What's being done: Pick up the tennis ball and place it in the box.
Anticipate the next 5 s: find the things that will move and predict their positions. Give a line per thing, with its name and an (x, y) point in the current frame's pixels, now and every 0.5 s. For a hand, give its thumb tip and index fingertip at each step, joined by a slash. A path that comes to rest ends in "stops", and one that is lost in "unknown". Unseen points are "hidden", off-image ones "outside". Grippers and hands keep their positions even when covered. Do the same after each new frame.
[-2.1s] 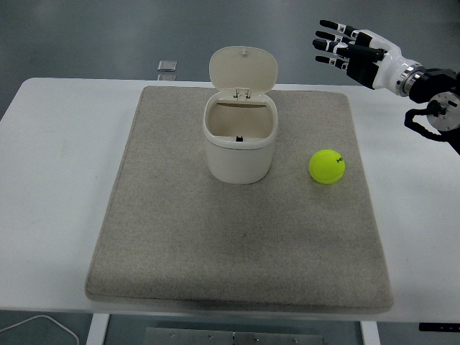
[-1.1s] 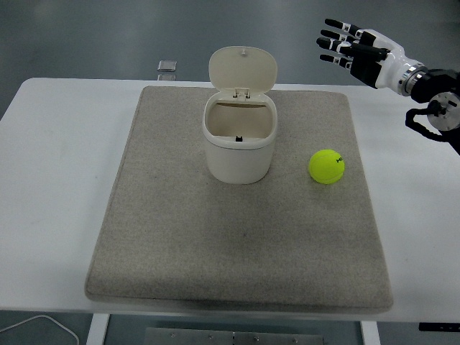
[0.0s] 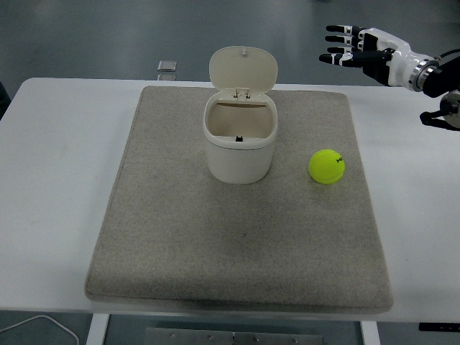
yellow tennis ball: (326, 167) (326, 167) (326, 167) (326, 167) (326, 167) (326, 167) (327, 166) (331, 154) (332, 120) (309, 96) (270, 101)
black and white robot hand: (321, 58)/(327, 28) (325, 99)/(322, 59) (336, 138)/(320, 95) (338, 168)/(314, 126) (336, 183)/(310, 142) (329, 185)/(304, 147) (330, 184)/(308, 157) (332, 174)/(310, 145) (334, 143)/(307, 111) (314, 123)/(281, 88) (275, 127)/(243, 92)

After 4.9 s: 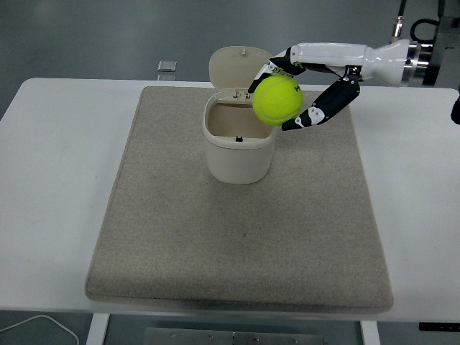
yellow tennis ball: (277, 101) (245, 104) (253, 104) (250, 106) (249, 125) (252, 141) (254, 144) stops
black and white robot hand: (282, 127)/(249, 91) (247, 128)/(220, 95) (254, 127)/(230, 96) (252, 129)/(226, 98) (255, 131)/(225, 95) (282, 130)/(248, 90) (315, 119)/(282, 79) (339, 95)/(313, 56) (355, 61)/(343, 25) (350, 40)/(351, 12) (344, 33)/(350, 19)

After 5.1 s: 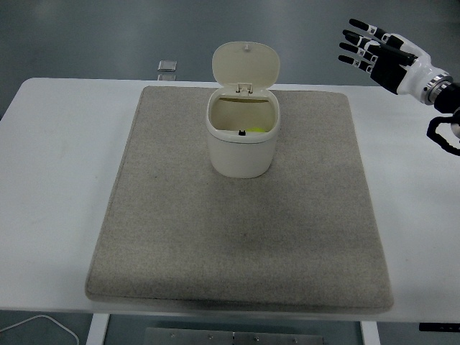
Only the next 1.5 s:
black and white robot hand: (344, 32)/(350, 22) (347, 36)/(354, 24) (346, 38)/(353, 27) (346, 43)/(353, 31)

